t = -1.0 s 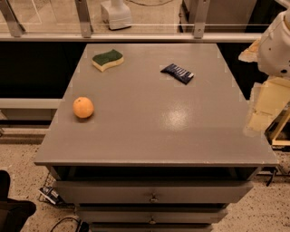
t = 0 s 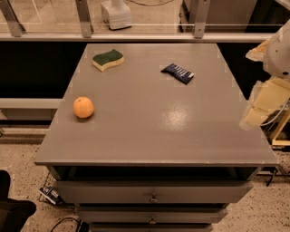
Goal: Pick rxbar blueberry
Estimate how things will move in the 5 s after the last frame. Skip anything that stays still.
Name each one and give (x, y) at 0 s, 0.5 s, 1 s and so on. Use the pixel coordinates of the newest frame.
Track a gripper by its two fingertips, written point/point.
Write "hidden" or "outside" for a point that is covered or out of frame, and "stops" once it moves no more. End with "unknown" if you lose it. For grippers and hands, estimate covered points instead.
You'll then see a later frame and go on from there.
robot gripper: (244, 126)/(247, 56) (228, 106)/(244, 46) (211, 93)/(237, 46) (205, 90)/(234, 49) (201, 88)/(230, 50) (195, 82)/(223, 51) (189, 81)/(216, 52) (182, 81)/(208, 55) (175, 82)/(200, 57) (168, 82)/(194, 58) (166, 82)/(192, 60)

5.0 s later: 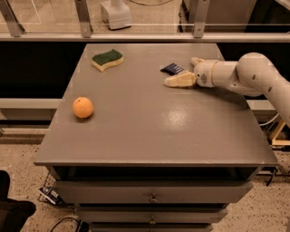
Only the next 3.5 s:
dark blue RXBAR snack bar: (178, 73) (178, 73) (177, 72) (179, 71) (179, 71) (181, 69) (184, 61) (188, 54)
robot gripper: (166, 82)/(192, 60) (168, 79)/(189, 61) (173, 71)/(182, 63) (174, 70)/(182, 63) (174, 70)/(182, 63) (175, 67)/(183, 60) (179, 60)/(186, 53) (183, 53)/(189, 46)

